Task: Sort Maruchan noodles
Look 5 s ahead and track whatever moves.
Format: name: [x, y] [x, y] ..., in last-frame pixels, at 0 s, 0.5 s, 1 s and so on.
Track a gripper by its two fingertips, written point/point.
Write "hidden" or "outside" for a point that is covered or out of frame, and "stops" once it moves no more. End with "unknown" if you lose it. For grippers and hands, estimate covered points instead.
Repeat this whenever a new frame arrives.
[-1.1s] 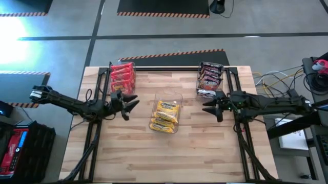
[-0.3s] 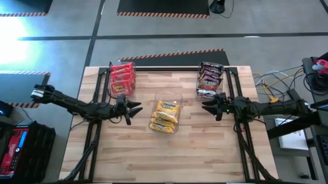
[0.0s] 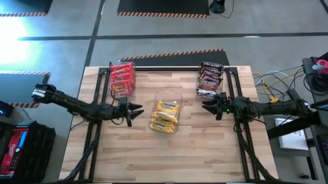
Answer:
robot's left gripper: [143, 106]/[144, 110] [141, 109]/[142, 112] [141, 110]/[142, 113] [141, 113]/[142, 117] [136, 110]/[137, 113] [132, 102]/[133, 106] [129, 99]/[130, 102] stops

